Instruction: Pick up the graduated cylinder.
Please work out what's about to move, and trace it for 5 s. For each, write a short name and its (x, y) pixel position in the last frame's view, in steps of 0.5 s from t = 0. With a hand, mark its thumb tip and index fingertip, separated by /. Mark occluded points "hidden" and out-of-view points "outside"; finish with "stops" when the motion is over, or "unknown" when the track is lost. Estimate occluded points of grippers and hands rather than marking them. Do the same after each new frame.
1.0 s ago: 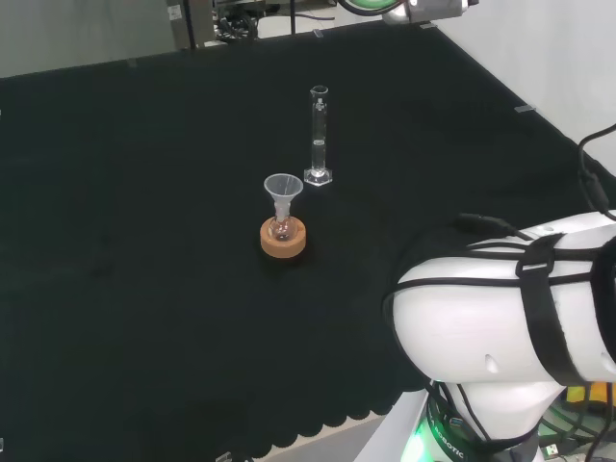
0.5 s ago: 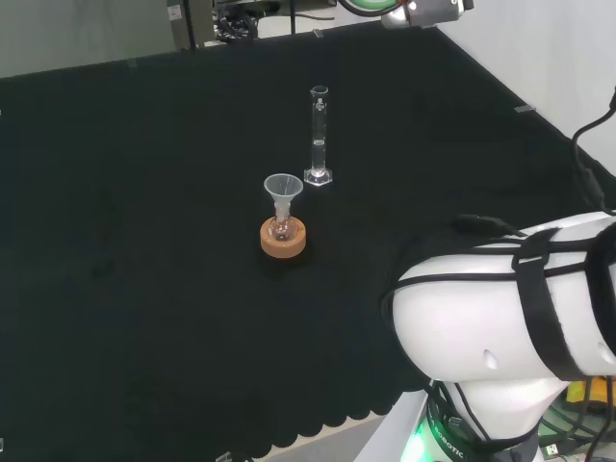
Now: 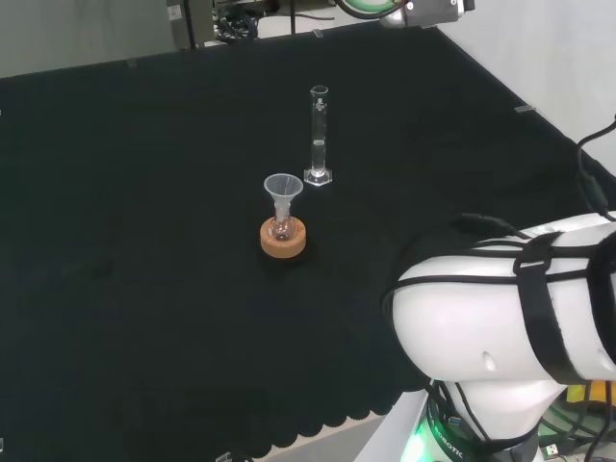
five-fingered robot hand: outside outside (324, 32)/(346, 4) (327, 48)/(347, 18) (332, 59)/(351, 28) (324, 78)/(342, 46) (322, 98)/(338, 66) (329, 114)/(339, 82) (330, 124)/(334, 90) (328, 129)/(325, 93) (323, 134)/(319, 99)

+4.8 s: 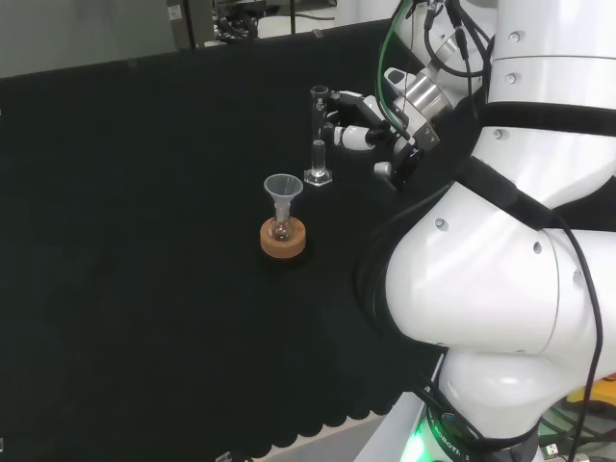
five-fingered robot hand: (325, 131)/(321, 96) (320, 138)/(316, 103) (319, 138)/(315, 105) (314, 140)/(309, 109) (313, 144)/(308, 114) (314, 147)/(309, 118) (312, 145)/(307, 118) (312, 144)/(308, 120) (310, 146)/(305, 124) (310, 146)/(306, 127) (311, 142)/(308, 125)

